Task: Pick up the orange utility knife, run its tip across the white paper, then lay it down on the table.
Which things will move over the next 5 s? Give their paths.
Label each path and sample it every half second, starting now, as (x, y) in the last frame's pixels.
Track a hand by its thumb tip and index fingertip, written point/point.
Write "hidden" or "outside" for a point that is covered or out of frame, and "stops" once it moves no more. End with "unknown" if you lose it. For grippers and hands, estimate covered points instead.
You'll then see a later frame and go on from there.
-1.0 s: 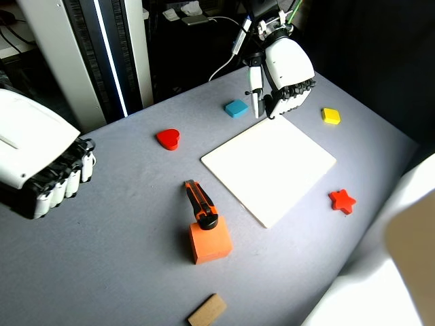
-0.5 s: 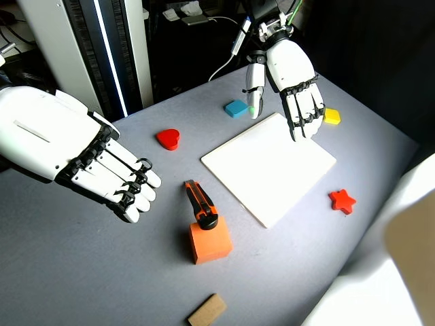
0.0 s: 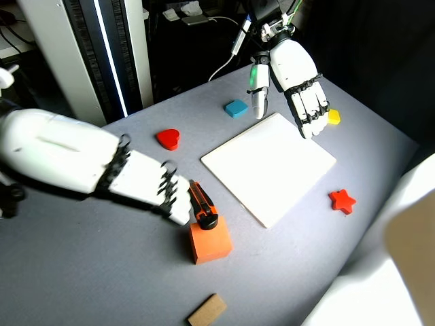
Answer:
orange and black utility knife: (202, 204) (202, 204) (202, 204) (202, 204) (202, 204) (202, 204) (203, 204) hidden hidden hidden (258, 149)
orange cube: (210, 240) (210, 240) (210, 240) (210, 240) (210, 240) (210, 240) (206, 240) (188, 243) stops
left robot hand: (116, 166)/(187, 188) (154, 178)/(215, 178) (172, 186)/(224, 186) (185, 191)/(233, 190) (190, 198)/(239, 195) (194, 203)/(241, 199) (202, 204)/(237, 200) (217, 200)/(219, 193) (228, 202)/(227, 195) (250, 198)/(245, 189) (272, 171)/(261, 159)
right robot hand: (259, 118)/(307, 138) (254, 119)/(304, 138) (246, 121)/(297, 142) (244, 123)/(295, 144) (243, 123)/(294, 144) (242, 124)/(292, 145) (239, 124)/(288, 147) (240, 124)/(289, 146) (242, 126)/(292, 148) (249, 129)/(298, 150) (270, 131)/(319, 152)

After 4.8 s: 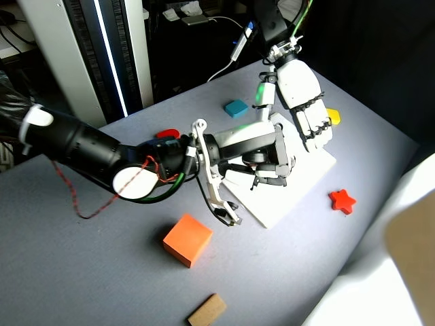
orange and black utility knife: (254, 153) (264, 144) (269, 141) (261, 144) (253, 147) (241, 150) (239, 143) (243, 132) (245, 127) hidden hidden
left robot hand: (269, 177)/(257, 164) (277, 162)/(268, 151) (283, 161)/(273, 150) (276, 163)/(265, 153) (268, 164)/(257, 155) (256, 166)/(245, 157) (255, 159)/(245, 149) (254, 148)/(247, 139) (234, 153)/(232, 144) (202, 171)/(203, 163) (188, 181)/(194, 173)
right robot hand: (262, 130)/(310, 151) (283, 133)/(333, 153) (299, 137)/(348, 151) (301, 138)/(349, 151) (302, 139)/(351, 151) (303, 139)/(351, 151) (303, 140)/(351, 151) (289, 141)/(337, 158) (263, 143)/(311, 166) (244, 142)/(294, 166) (243, 142)/(292, 162)

